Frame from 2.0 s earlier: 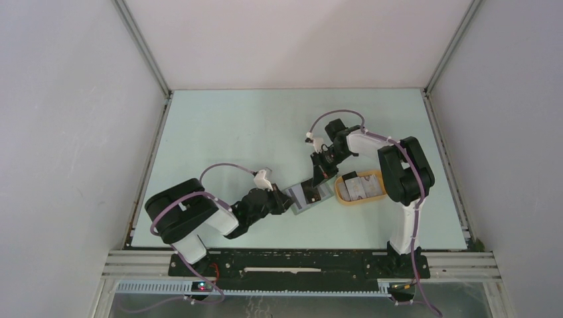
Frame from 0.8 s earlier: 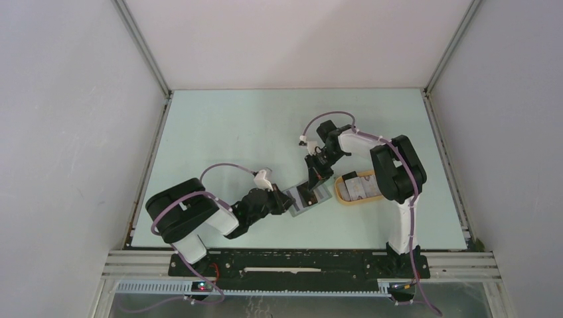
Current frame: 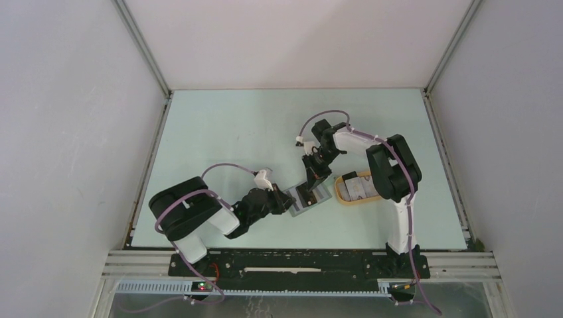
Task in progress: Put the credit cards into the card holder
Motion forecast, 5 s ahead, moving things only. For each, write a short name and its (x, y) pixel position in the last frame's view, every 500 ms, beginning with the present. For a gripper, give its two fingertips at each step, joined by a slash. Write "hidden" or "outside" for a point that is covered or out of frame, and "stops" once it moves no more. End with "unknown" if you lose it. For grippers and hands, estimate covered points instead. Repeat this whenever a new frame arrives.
robot's left gripper: (295, 199)/(295, 199) (295, 199)/(295, 199) (291, 197)/(293, 197) (283, 207)/(283, 207) (288, 206)/(288, 206) (290, 205)/(290, 205) stops

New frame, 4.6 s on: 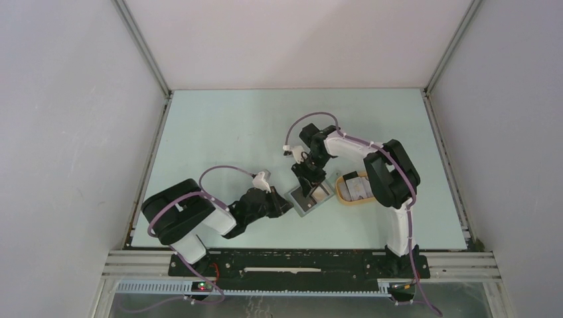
robot's left gripper: (292, 204)/(292, 204) (292, 204)/(292, 204) (292, 204)/(292, 204) (290, 204)/(290, 204) (295, 200)/(296, 200) (305, 198)/(305, 198) (304, 198)/(304, 198) (298, 194)/(299, 194) (287, 181)/(290, 182) (263, 184)/(276, 190) (264, 187)/(275, 191)
robot's right gripper: (305, 197)/(309, 194) (306, 198)/(310, 195) (306, 200)/(310, 197) (314, 183)/(318, 180) (318, 187)/(321, 185) (315, 188)/(316, 187) (321, 188)/(321, 187) (324, 174)/(325, 174) (356, 153)/(368, 145) (359, 168)/(370, 162) (356, 179)/(363, 176)

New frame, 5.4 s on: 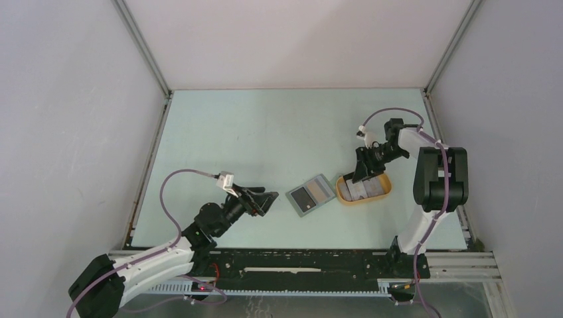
robot's right gripper: (354, 181)/(360, 180) (353, 177)/(357, 177) (354, 178)/(357, 178) (355, 180)/(360, 180) (350, 184)/(356, 184) (350, 185)/(355, 185) (349, 186)/(355, 185) (345, 188)/(350, 188) (342, 189)/(346, 190) (337, 187)/(339, 189) (335, 193)/(339, 194)

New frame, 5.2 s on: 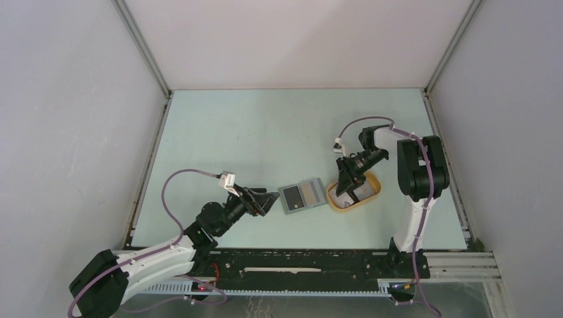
robot's right gripper: (337, 195)/(341, 195) (338, 194)/(342, 194) (343, 190)/(346, 190) (338, 194)/(342, 194) (334, 200)/(338, 199) (338, 196)/(341, 196) (341, 193)/(344, 193) (344, 192)/(345, 192) (346, 191)/(347, 191) (347, 190)/(348, 191) (354, 186)/(354, 186)

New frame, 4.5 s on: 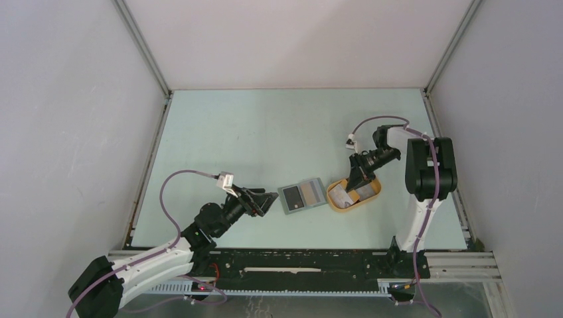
orange credit card: (351, 190) (352, 181) (354, 173) (325, 177) (320, 180) (316, 184) (300, 195) (298, 202) (296, 198) (295, 194) (295, 189)
oval orange tray: (354, 191) (354, 191) (354, 191) (354, 191) (354, 191) (354, 191) (354, 191) (357, 190) (361, 188) stops
robot's left gripper: (264, 189)/(276, 192) (264, 189)/(276, 192) (273, 189)/(282, 194) (287, 189)/(293, 192) (306, 178)/(309, 179) (307, 180)/(307, 180) (294, 190)/(294, 190) (292, 197)/(292, 197) (287, 194)/(287, 194) (288, 189)/(288, 189) (289, 183)/(289, 183)
robot's right gripper: (347, 190)/(348, 190) (355, 185)/(355, 185) (356, 171)/(356, 171) (321, 177)/(321, 177) (317, 180)/(317, 180) (320, 183)/(320, 181) (324, 197)/(324, 192) (327, 216)/(326, 213) (329, 203)/(329, 203) (333, 193)/(334, 191) (324, 197)/(325, 196)

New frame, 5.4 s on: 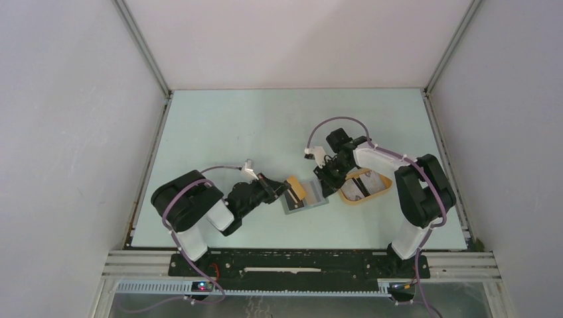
orange credit card: (296, 189) (296, 191) (296, 192) (297, 194) (298, 195) (300, 195) (302, 195) (304, 195) (304, 195) stops
robot's left gripper: (289, 184)/(289, 184) (289, 186)/(289, 186) (289, 187)/(289, 187) (289, 190)/(289, 190) (290, 191)/(290, 191) (292, 190)/(292, 190) (295, 192)/(295, 192) (297, 192)/(297, 192) (298, 192)/(298, 192) (301, 190)/(301, 190) (302, 189)/(304, 187)

